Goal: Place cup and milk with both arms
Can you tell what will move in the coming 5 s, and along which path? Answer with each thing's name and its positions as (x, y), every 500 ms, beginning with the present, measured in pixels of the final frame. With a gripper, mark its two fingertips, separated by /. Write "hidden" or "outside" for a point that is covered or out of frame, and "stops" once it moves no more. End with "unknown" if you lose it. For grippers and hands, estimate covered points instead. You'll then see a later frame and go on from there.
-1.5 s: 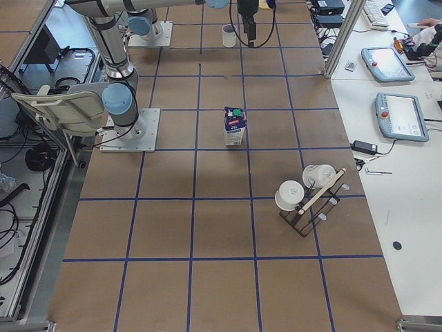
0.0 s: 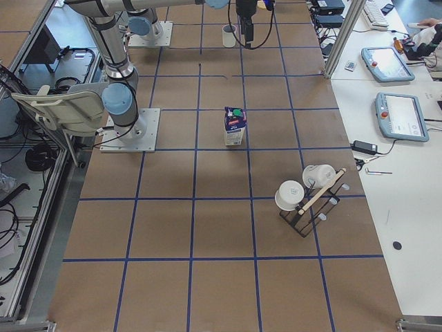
right gripper: (249, 48)/(248, 41) (249, 48)/(248, 42) (249, 48)/(248, 42) (249, 48)/(248, 42) (249, 49)/(248, 43) (250, 65)/(249, 58) (252, 92)/(251, 85) (253, 117)/(252, 110) (248, 122)/(247, 115) (243, 126)/(242, 118) (242, 126)/(241, 120)

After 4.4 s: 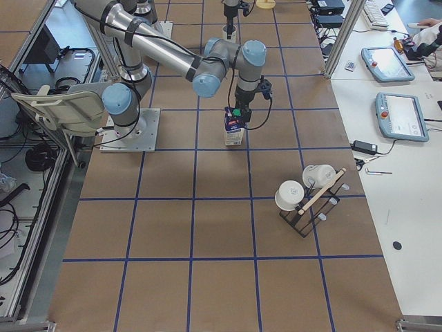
blue and white milk carton: (235, 127) (235, 127) (235, 127) (236, 128) (239, 126) (244, 113) (232, 93) (220, 74) (214, 71) (210, 69) (209, 70)
white cup: (229, 36) (229, 36) (229, 36) hidden hidden (205, 66) (205, 66) (205, 66) (205, 66) (205, 66) hidden
left gripper: (229, 38)/(229, 33) (230, 38)/(230, 33) (230, 38)/(230, 34) (222, 47)/(222, 43) (209, 61)/(209, 57) (206, 62)/(206, 58) outside outside outside outside outside
right gripper: (243, 126)/(242, 118) (242, 126)/(242, 119) (241, 126)/(241, 121) (242, 126)/(242, 120) (245, 122)/(245, 117) (251, 108)/(250, 103) (238, 86)/(238, 81) (226, 65)/(225, 61) (220, 63)/(220, 59) stops

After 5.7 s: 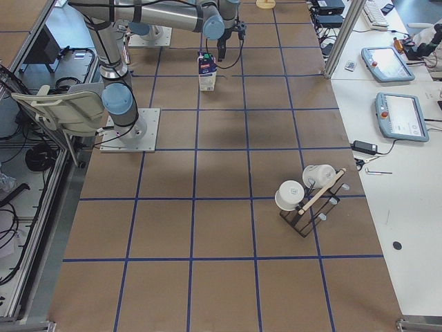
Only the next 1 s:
right gripper: (221, 62)/(221, 55) (238, 54)/(237, 48) (253, 48)/(253, 41)

